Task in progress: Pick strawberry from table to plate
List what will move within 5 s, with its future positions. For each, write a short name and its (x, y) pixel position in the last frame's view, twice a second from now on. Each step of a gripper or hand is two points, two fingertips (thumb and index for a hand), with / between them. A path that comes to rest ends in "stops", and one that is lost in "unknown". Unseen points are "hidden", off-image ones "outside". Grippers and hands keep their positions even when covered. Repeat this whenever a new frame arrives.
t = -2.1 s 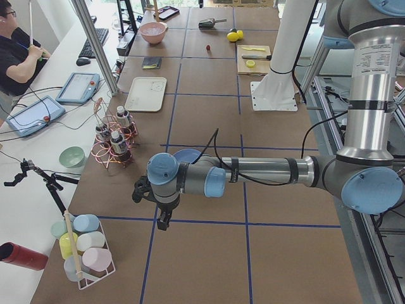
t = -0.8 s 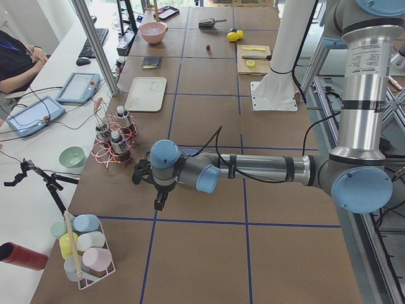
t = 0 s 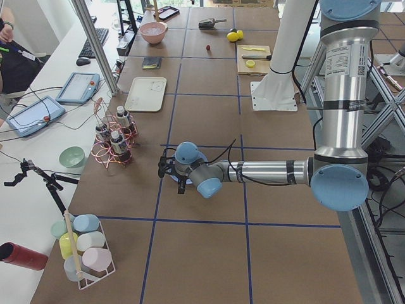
blue plate: (188, 166) (188, 166) (188, 166) (188, 162) (187, 142) (186, 121) (191, 94) (204, 91) (206, 91) stops
robot's left gripper: (180, 190)/(183, 172) (184, 189)/(186, 173) (186, 187)/(187, 177) (186, 183)/(186, 182) (190, 169)/(190, 169) (184, 130)/(184, 129) (196, 101)/(196, 101) (208, 101)/(208, 101) (212, 104)/(211, 101) (202, 102)/(199, 90) (185, 100)/(183, 87)
robot's right gripper: (192, 8)/(190, 5) (192, 8)/(190, 5) (192, 8)/(190, 5) (192, 9)/(190, 5) (192, 8)/(190, 5) (192, 8)/(190, 5) (192, 8)/(190, 5) (191, 8)/(190, 5) (191, 8)/(190, 5) (191, 12)/(190, 9) (193, 23)/(193, 19)

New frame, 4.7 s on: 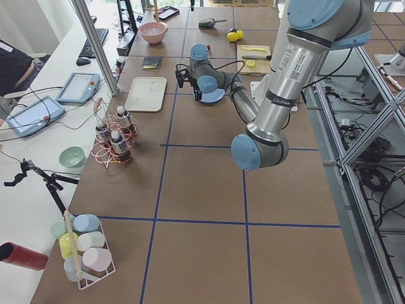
red strawberry: (208, 47) (208, 47) (208, 47) (208, 47) (208, 47) (207, 47) (205, 47) (198, 52) (201, 66) (205, 80) (207, 92)
robot's left gripper: (194, 101)/(190, 87) (180, 103)/(178, 89) (174, 112)/(174, 98) (173, 114)/(173, 100) (173, 114)/(173, 100) (173, 114)/(173, 100) (174, 117)/(174, 103) (174, 121)/(175, 107) (168, 136)/(172, 122) (157, 156)/(165, 142) (152, 162)/(161, 148)
robot's right gripper: (192, 17)/(191, 13) (195, 32)/(195, 28) (202, 45)/(201, 40) (206, 52)/(205, 46) (208, 53)/(207, 47) (208, 52)/(207, 50) (206, 50)/(205, 48) (198, 57)/(198, 55) (201, 76)/(201, 74) (205, 91)/(206, 89) (209, 95)/(209, 93)

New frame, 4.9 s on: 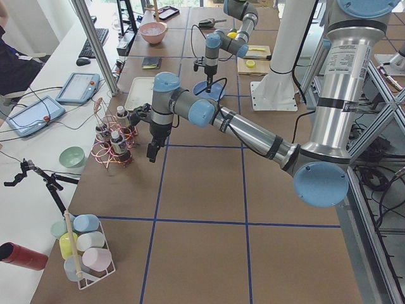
hand on the left: outside (54, 40)/(59, 44) (57, 44)/(62, 47) (59, 47)/(64, 50) stops
hand on the right: outside (70, 15)/(75, 16) (59, 30)/(64, 31) (45, 47)/(50, 47) (28, 58)/(33, 60) outside outside outside outside outside outside
robot's left gripper: (152, 162)/(161, 148) (152, 166)/(161, 151) (158, 184)/(167, 167) (167, 202)/(175, 183) (169, 206)/(176, 187) (169, 207)/(176, 187) (173, 212)/(179, 192) (172, 226)/(178, 204) (169, 225)/(175, 202) (169, 220)/(174, 197) (169, 220)/(173, 196)
robot's right gripper: (208, 95)/(209, 92) (208, 95)/(209, 89) (198, 76)/(199, 68) (192, 46)/(190, 39) (196, 21)/(193, 15) (203, 9)/(200, 5) stops

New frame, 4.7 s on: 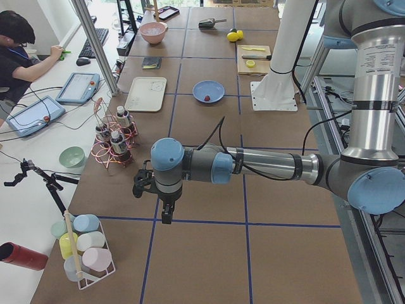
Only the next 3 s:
hand on the left: (60, 47)/(65, 50) (60, 47)/(65, 50) (61, 47)/(65, 51) (60, 47)/(64, 50) (54, 50)/(58, 53) (42, 62)/(47, 64) (35, 69)/(40, 71)
hand on the right: outside outside outside outside (30, 53)/(36, 54) (35, 61)/(41, 61) (38, 65)/(44, 65)

